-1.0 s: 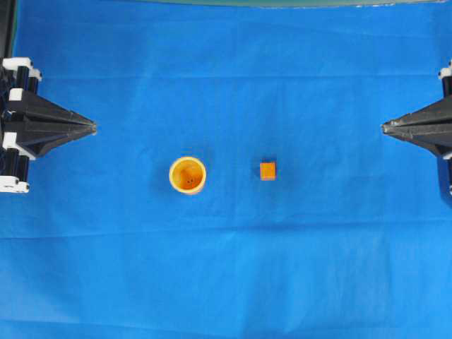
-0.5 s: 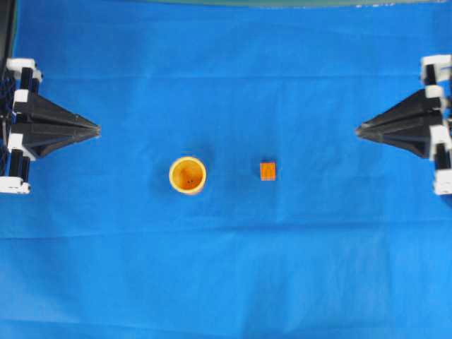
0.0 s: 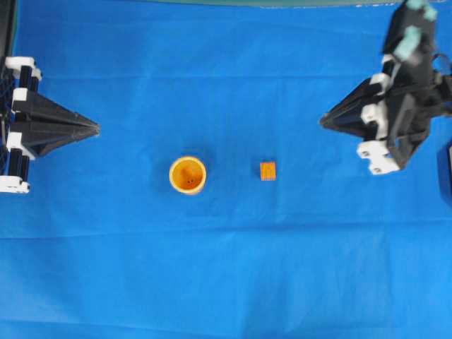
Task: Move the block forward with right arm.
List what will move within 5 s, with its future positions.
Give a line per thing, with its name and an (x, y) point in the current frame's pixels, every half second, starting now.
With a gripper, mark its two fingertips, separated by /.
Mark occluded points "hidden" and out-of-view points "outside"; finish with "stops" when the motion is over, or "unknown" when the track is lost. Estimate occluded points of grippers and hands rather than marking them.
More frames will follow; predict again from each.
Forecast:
orange block: (268, 171) (268, 171) (268, 171) (268, 171) (266, 170) (264, 169) (263, 168) (264, 169) (274, 168) (284, 166) (290, 184)
robot's right gripper: (312, 133)/(315, 120) (289, 153)/(301, 122) (270, 192)/(279, 148) (262, 202)/(260, 159) (263, 203)/(256, 161) (255, 192)/(248, 150) (248, 197)/(242, 157) (248, 197)/(244, 166) (261, 195)/(256, 162) (273, 186)/(268, 150) (276, 210)/(271, 171)

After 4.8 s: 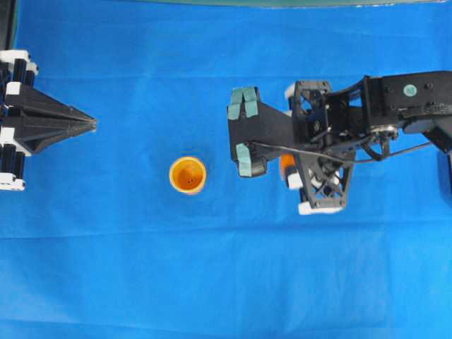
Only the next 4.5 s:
orange block: (290, 166) (291, 225) (291, 284) (292, 338) hidden hidden hidden hidden hidden (275, 326)
robot's left gripper: (99, 123)/(98, 131) (99, 123)/(98, 131) (98, 129)/(97, 137) stops
robot's right gripper: (274, 192)/(268, 153) (279, 250)/(274, 209) (277, 312)/(272, 268) outside/(264, 319) outside/(265, 327) outside/(266, 327) outside/(266, 327) outside/(267, 323) outside/(262, 314) outside/(259, 316)

